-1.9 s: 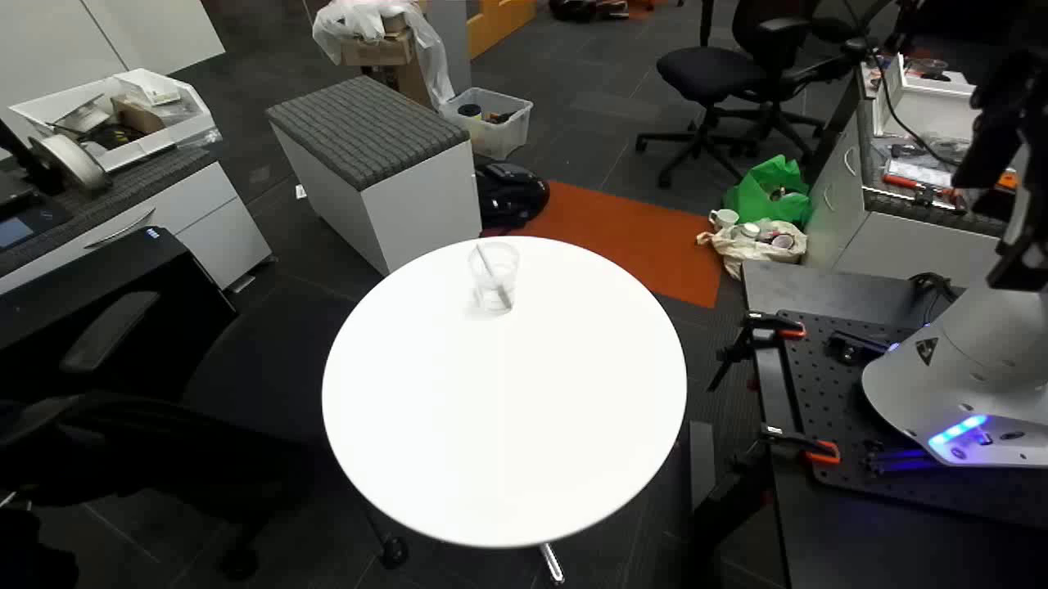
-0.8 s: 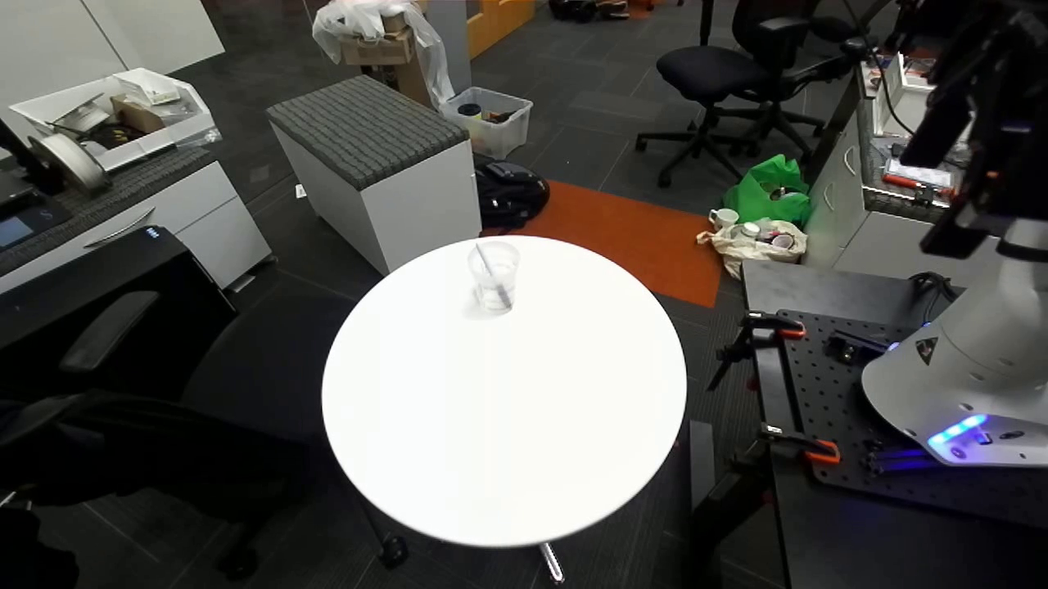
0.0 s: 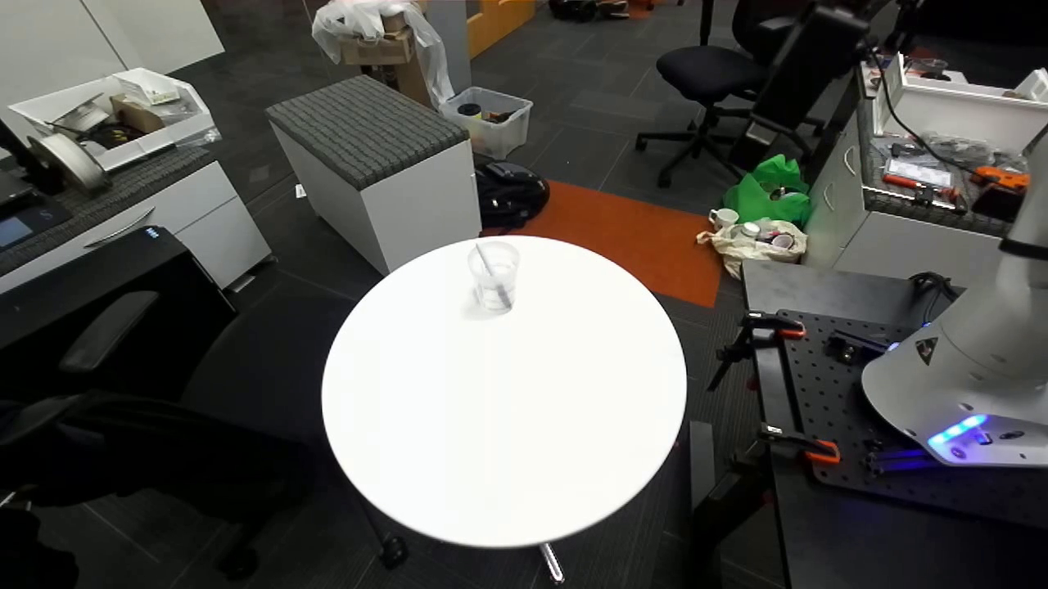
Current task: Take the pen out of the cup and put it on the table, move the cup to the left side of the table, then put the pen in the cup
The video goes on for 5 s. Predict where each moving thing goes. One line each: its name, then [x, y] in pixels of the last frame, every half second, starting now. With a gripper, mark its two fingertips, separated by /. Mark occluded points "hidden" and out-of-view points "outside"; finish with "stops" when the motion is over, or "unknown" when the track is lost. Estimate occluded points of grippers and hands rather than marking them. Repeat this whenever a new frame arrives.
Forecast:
gripper: [759, 115]/[738, 163] [699, 114]/[666, 152] [657, 113]/[620, 146] [616, 128]/[578, 158] [597, 155]/[561, 185] [588, 159]/[550, 187] [584, 155]/[546, 185] [564, 161]/[529, 192] [541, 173]/[509, 206] [526, 202]/[496, 231] [518, 219]/[492, 242]

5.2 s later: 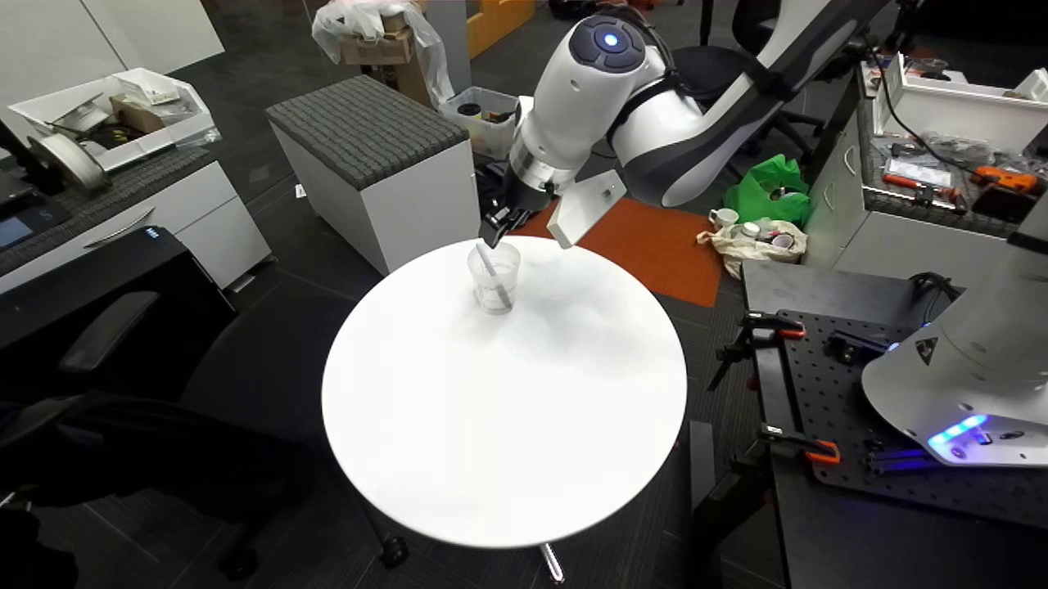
pen with black cap: [493, 276] [493, 276] [493, 276] [493, 276] [493, 276] [493, 276] [492, 277] [491, 277] [492, 269] [493, 262] [502, 236]
gripper: [515, 221]/[490, 243] [509, 228]/[484, 250] [502, 239]/[480, 259] [497, 244]/[476, 263] [495, 244]/[474, 263] [495, 247]/[475, 265] [491, 250]/[472, 267] [484, 254]/[473, 264] [479, 258]/[474, 262] [479, 244]/[474, 248] [496, 217]/[490, 222]

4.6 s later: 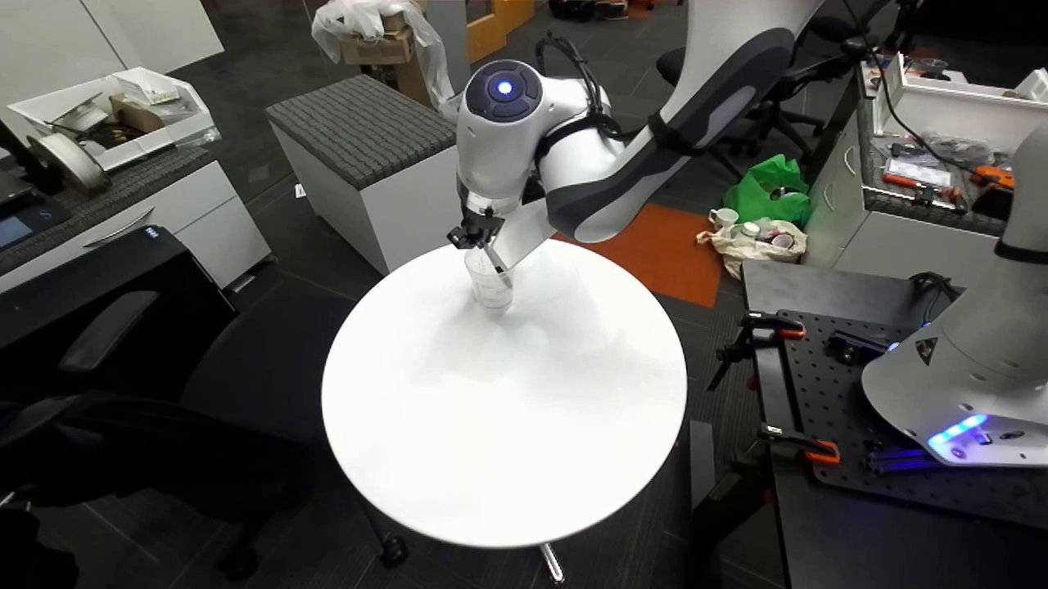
pen with black cap: [493, 260] [504, 229] [504, 225] [497, 234] [498, 243] [515, 253] [533, 264] [531, 286] [527, 311] stops
gripper: [482, 240]/[478, 244] [497, 209]/[492, 214] [491, 181]/[485, 185] [479, 193]/[474, 198] [483, 228]/[478, 234] [497, 253]/[493, 259] [516, 247]/[513, 253] [522, 242]/[515, 253] [528, 225]/[505, 263] [526, 214]/[498, 260] [515, 211]/[491, 257]

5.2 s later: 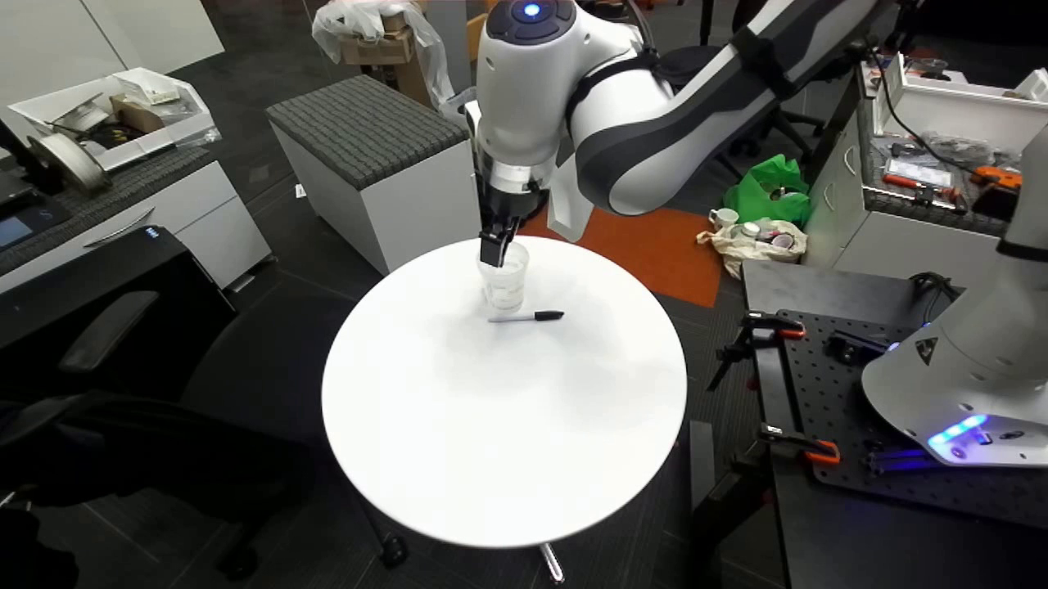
clear plastic cup: [503, 276] [503, 276] [503, 276] [503, 277] [502, 279] [500, 277] [494, 270] [488, 257] [475, 243] [465, 259] [463, 295]
gripper: [517, 217]/[496, 261] [518, 229]/[503, 273] [513, 240]/[504, 283] [504, 249]/[500, 291] [494, 256]/[494, 298] [490, 273]/[489, 295] [487, 278]/[487, 280] [485, 270]/[484, 272] [466, 250]/[466, 252] [453, 259]/[452, 261] [444, 305]/[444, 308]

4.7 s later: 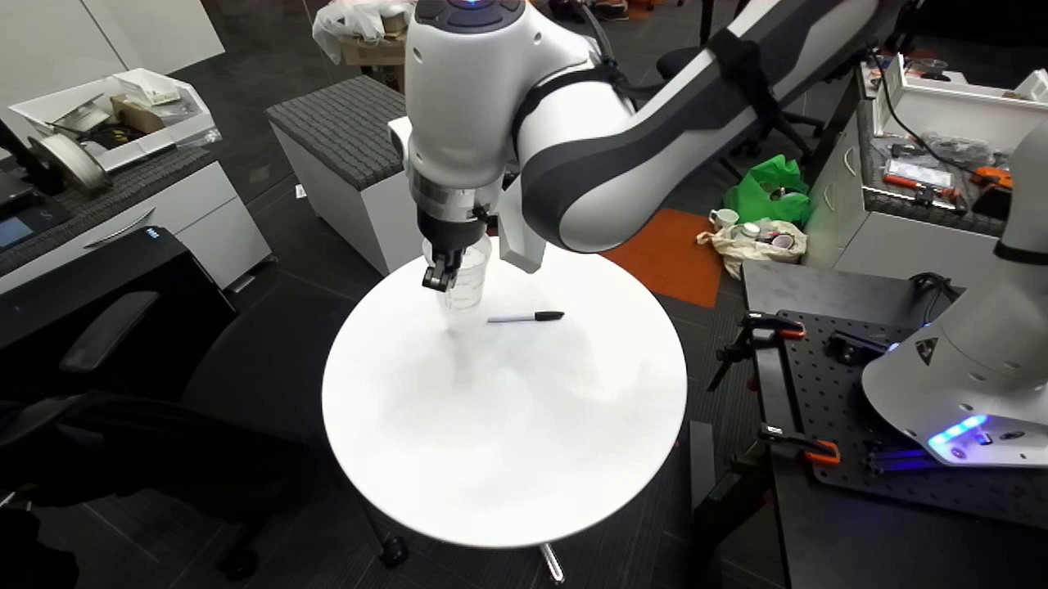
clear plastic cup: [460, 272] [466, 315] [473, 360] [484, 400] [486, 414] stops
gripper: [446, 278]/[445, 281] [446, 329]/[446, 332] [456, 375]/[455, 378] [470, 420]/[469, 423] [480, 430]/[479, 444] [478, 407]/[472, 461] [471, 382]/[459, 453] [482, 301]/[459, 363] [509, 224]/[483, 273] [516, 196]/[503, 239] [521, 205]/[518, 246]

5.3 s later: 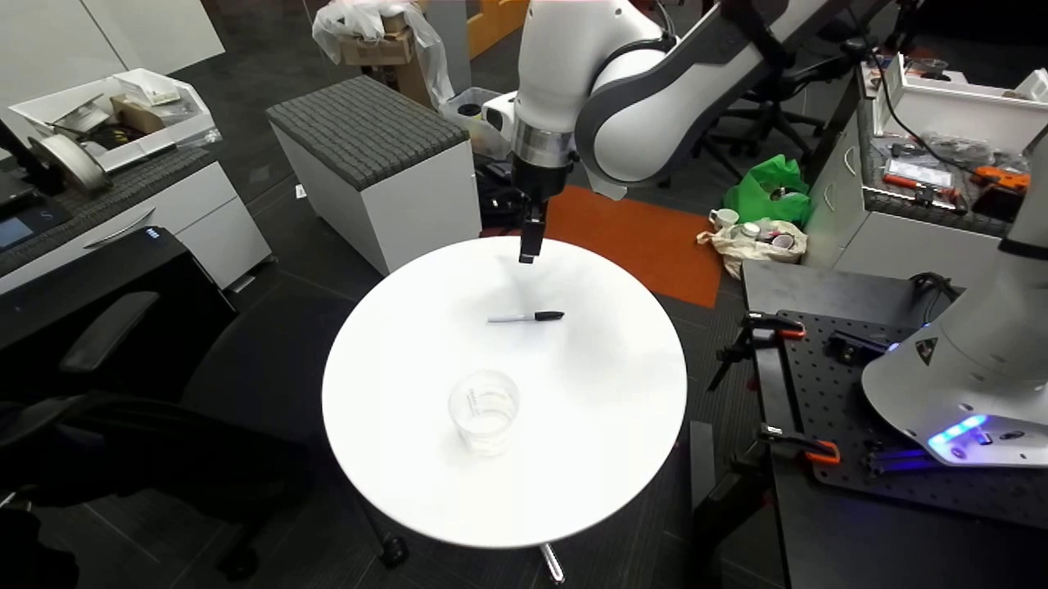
gripper: [526, 218]/[525, 259] [527, 239]/[529, 279] [530, 254]/[531, 293] [529, 255]/[531, 294] [526, 271]/[528, 310] [524, 280]/[528, 318] [525, 287]/[530, 324] [524, 294]/[528, 326] [520, 304]/[522, 323] [516, 313]/[516, 319] [510, 310]/[510, 316]

